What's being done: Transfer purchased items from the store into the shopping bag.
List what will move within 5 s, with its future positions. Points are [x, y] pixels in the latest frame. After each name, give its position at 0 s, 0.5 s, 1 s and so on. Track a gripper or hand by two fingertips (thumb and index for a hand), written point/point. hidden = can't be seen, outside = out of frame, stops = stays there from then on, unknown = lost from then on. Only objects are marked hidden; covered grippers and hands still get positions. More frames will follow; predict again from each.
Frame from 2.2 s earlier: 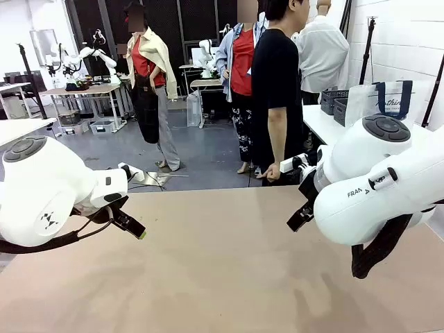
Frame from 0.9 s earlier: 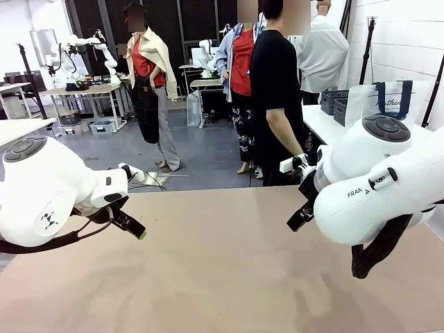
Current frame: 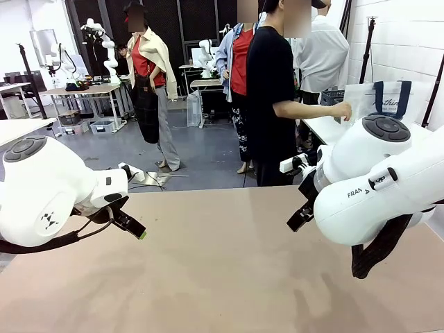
translucent white shopping bag with navy handles: [385, 112] [355, 114] [321, 118] [275, 148] [232, 181] [222, 207] [221, 211] stops
hand on the left: [348, 106]/[349, 117] [318, 105]/[324, 111] [283, 105]/[295, 105] outside outside outside outside outside [257, 175]/[250, 181] outside outside
hand on the right: outside outside outside outside [258, 188]/[262, 205] [251, 209]/[252, 225] [258, 176]/[268, 196] [275, 171]/[284, 187] [295, 175]/[299, 184] outside outside
robot's left gripper: [143, 237]/[121, 224] [143, 237]/[121, 224] [143, 237]/[121, 224] [143, 237]/[121, 224] [143, 237]/[121, 224] [143, 237]/[121, 224] [143, 237]/[121, 224] [143, 237]/[121, 224] [143, 237]/[121, 224] [143, 237]/[121, 224] [155, 221]/[131, 214]
robot's right gripper: [315, 213]/[291, 229] [315, 213]/[291, 229] [315, 213]/[291, 229] [315, 213]/[291, 229] [315, 213]/[291, 229] [315, 213]/[291, 229] [315, 213]/[291, 229] [315, 213]/[291, 229] [315, 213]/[291, 229] [314, 213]/[290, 229] [299, 206]/[273, 216]

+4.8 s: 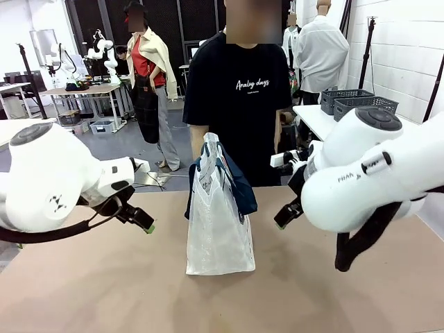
dark gray plastic basket: [365, 112] hidden [365, 112] [365, 112] [365, 112] [364, 112] [364, 112] [360, 110] [357, 100] [365, 103] [370, 119]
hand on the left: outside outside [301, 183]/[296, 190] [309, 182]/[304, 188] [324, 153]/[312, 161] [341, 136]/[334, 146] [359, 120]/[355, 131] [368, 107]/[367, 118] [362, 100]/[369, 108] [358, 105]/[368, 114] [341, 117]/[348, 126]
hand on the right: outside outside outside outside outside outside outside [332, 105]/[335, 114] outside [334, 96]/[333, 103] [338, 103]/[341, 110]
robot's left gripper: [151, 230]/[128, 220] [163, 203]/[137, 199] [168, 162]/[141, 159] [168, 157]/[142, 154] [184, 153]/[155, 155] [196, 149]/[166, 153] [199, 152]/[169, 155] [208, 156]/[178, 160] [206, 167]/[176, 170] [204, 170]/[174, 174] [204, 171]/[175, 175]
robot's right gripper: [302, 212]/[278, 226] [298, 187]/[269, 192] [291, 141]/[257, 143] [288, 134]/[253, 136] [268, 137]/[234, 132] [260, 126]/[229, 118] [256, 128]/[226, 120] [242, 140]/[212, 130] [235, 151]/[206, 140] [237, 162]/[208, 151] [239, 168]/[209, 158]

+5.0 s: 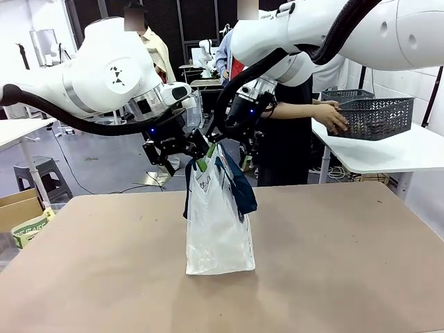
translucent white shopping bag with navy handles: [220, 211] [220, 211] [220, 211] [218, 209] [217, 207] [216, 204] [218, 200] [215, 200] [216, 201] [218, 202] [221, 203]
dark gray plastic basket: [370, 119] [350, 146] [344, 173] [348, 192] [353, 210] [355, 221] stops
brown spiral notebook: [369, 124] [351, 153] [344, 177] [347, 193] [349, 209] [352, 219] [354, 218] [334, 160] [320, 135] [308, 133] [296, 131]
slim yellow and black cutter: hidden hidden [356, 194] [361, 215] [367, 237] [370, 250] [370, 250] [370, 250] [372, 249] [375, 249] [379, 248]
hand on the left: [341, 117]/[348, 126] [311, 129]/[314, 146] [304, 142]/[303, 163] [305, 160]/[302, 180] [306, 177]/[300, 196] [311, 193]/[310, 206] [323, 207]/[339, 207] [308, 148]/[321, 153] outside outside outside
hand on the right: [338, 103]/[341, 110] [325, 123]/[332, 133] [320, 139]/[332, 152] [322, 151]/[328, 164] [324, 163]/[325, 176] [327, 168]/[333, 179] [330, 164]/[358, 168] [323, 186]/[345, 195] [322, 201]/[342, 211] [327, 211]/[346, 219] [331, 222]/[350, 227]
robot's left gripper: [204, 171]/[175, 175] [205, 170]/[175, 174] [204, 171]/[185, 174] [199, 177]/[194, 178] [188, 173]/[188, 173] [177, 180]/[177, 180] [172, 179]/[171, 179] [161, 178]/[160, 178] [162, 176]/[162, 176] [162, 179]/[161, 179] [163, 181]/[163, 181]
robot's right gripper: [239, 168]/[209, 158] [238, 167]/[207, 157] [233, 173]/[214, 168] [224, 174]/[221, 173] [232, 175]/[232, 175] [246, 175]/[246, 175] [263, 175]/[263, 175] [269, 169]/[269, 169] [270, 168]/[269, 168] [280, 169]/[280, 169] [280, 168]/[280, 168]

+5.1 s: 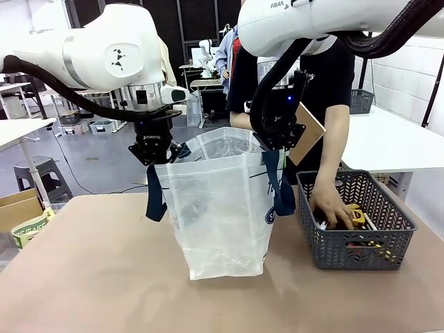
brown spiral notebook: [294, 130] [290, 129] [286, 128] [268, 117] [232, 102] [223, 123] [223, 148] [224, 209] [225, 225] stops
white marker with blue cap: [324, 225] [328, 223] [333, 221] [344, 210] [359, 181] [353, 154] [329, 142] [302, 118] [252, 114] [231, 164] [234, 248]
black-handled scissors: [334, 224] [334, 224] [334, 224] [338, 215] [350, 188] [338, 152] [316, 140] hidden [215, 117] [217, 166] [219, 246]
black stapler: [321, 216] [322, 216] [324, 217] [334, 205] [350, 178] [345, 148] [324, 136] [299, 113] [248, 105] [225, 157] [225, 246]
slim yellow and black cutter: [379, 248] [372, 248] [365, 248] [369, 245] stops
hand on the left: outside outside outside outside [213, 90]/[203, 98] [203, 113]/[192, 130] [204, 142]/[188, 156] [213, 153]/[198, 163] [203, 107]/[194, 116] [205, 87]/[199, 97] [218, 94]/[215, 106]
hand on the right: [332, 224]/[351, 228] [325, 219]/[347, 226] [317, 214]/[343, 224] [325, 202]/[353, 212] [337, 178]/[365, 188] [330, 156]/[351, 162] [318, 133]/[320, 148] [303, 107]/[299, 126] [248, 95]/[254, 118] [220, 110]/[234, 131] [217, 141]/[236, 156]

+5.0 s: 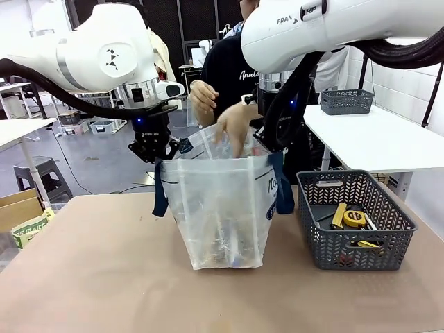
white marker with blue cap: [234, 248] [223, 253] [223, 253] [223, 253] [223, 253] [223, 253] [223, 253] [223, 253] [223, 254] stops
yellow tape measure: [354, 219] [354, 219] hidden hidden hidden [351, 210] [343, 189] [247, 95] [234, 151] [252, 253] [249, 253]
large yellow utility knife: [339, 216] [339, 216] [335, 217] [332, 218] [331, 221] [332, 223] hidden [216, 105] [215, 164] [234, 239] [235, 240]
slim yellow and black cutter: [369, 246] [369, 246] [354, 233] [339, 220] [338, 221] [342, 225] hidden [219, 106] [205, 160] [208, 246] [209, 245]
red pen: hidden hidden hidden [357, 241] [354, 231] [351, 214] [346, 194] [244, 99] [228, 123] hidden hidden
white pen: [371, 223] [371, 223] hidden hidden hidden [352, 218] hidden hidden [234, 97] hidden hidden
hand on the left: [218, 94]/[215, 106] [261, 117]/[257, 127] [296, 159]/[289, 168] [330, 200]/[320, 210] [335, 212]/[324, 222] [335, 217]/[325, 226] outside [224, 99]/[216, 110] [212, 124]/[200, 136] [213, 128]/[205, 149] [264, 169]/[254, 181]
hand on the right: [217, 141]/[236, 156] outside outside [348, 224]/[368, 235] [346, 221]/[368, 229] [342, 207]/[364, 217] [338, 182]/[352, 201] outside [231, 110]/[228, 137] [218, 137]/[221, 154] [274, 175]/[280, 190]

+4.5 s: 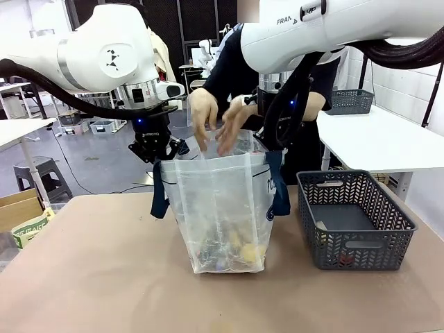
small red and white item: [323, 231] [325, 230] [327, 229] [329, 224] [282, 155] [221, 127] [216, 180] [234, 236] stops
small red item: [345, 259] [345, 259] [345, 259] hidden [312, 138] [262, 135] [235, 180] [242, 241] stops
hand on the left: [213, 128]/[205, 149] [264, 169]/[254, 181] [314, 209]/[304, 213] [337, 218]/[325, 224] [291, 154]/[281, 163] [233, 123]/[218, 134] [228, 136]/[214, 147] [244, 147]/[236, 156] [241, 148]/[233, 157] [238, 150]/[230, 158] [250, 154]/[241, 165]
hand on the right: [218, 137]/[221, 154] [274, 175]/[280, 190] [330, 213]/[339, 225] [345, 233]/[355, 247] [318, 176]/[327, 188] [255, 131]/[263, 139] [261, 123]/[268, 136] [313, 119]/[319, 141] [314, 137]/[320, 154] [315, 156]/[321, 167] [318, 167]/[321, 175]

